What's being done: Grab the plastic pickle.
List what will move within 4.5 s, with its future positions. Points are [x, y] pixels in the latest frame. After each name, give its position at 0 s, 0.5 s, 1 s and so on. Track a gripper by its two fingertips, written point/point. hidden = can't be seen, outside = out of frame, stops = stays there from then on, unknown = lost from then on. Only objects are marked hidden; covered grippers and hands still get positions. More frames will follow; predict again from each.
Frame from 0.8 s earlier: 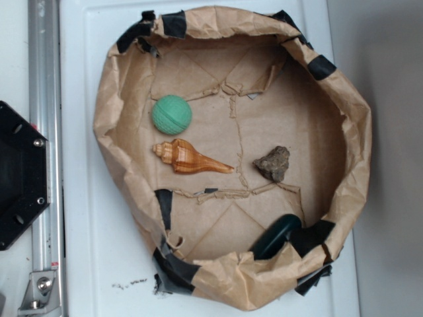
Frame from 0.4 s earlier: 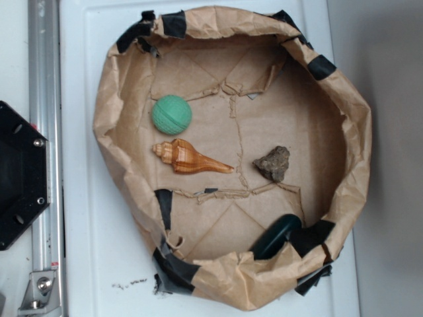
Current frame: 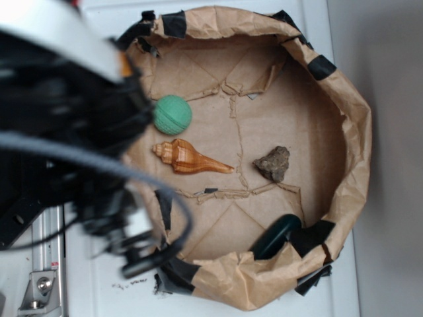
dark green plastic pickle: [274, 238] [274, 238] [274, 238] [274, 238] [274, 238] [268, 235] [245, 220] [231, 185] [214, 164] [215, 122]
black robot gripper: [99, 129]/[119, 198] [133, 131]/[155, 196] [166, 133]/[191, 195] [200, 135]/[227, 193] [236, 174]/[261, 224] [262, 211]/[282, 250] [242, 203]/[257, 230] [229, 169]/[243, 192] [217, 145]/[231, 171] [219, 103]/[230, 134]

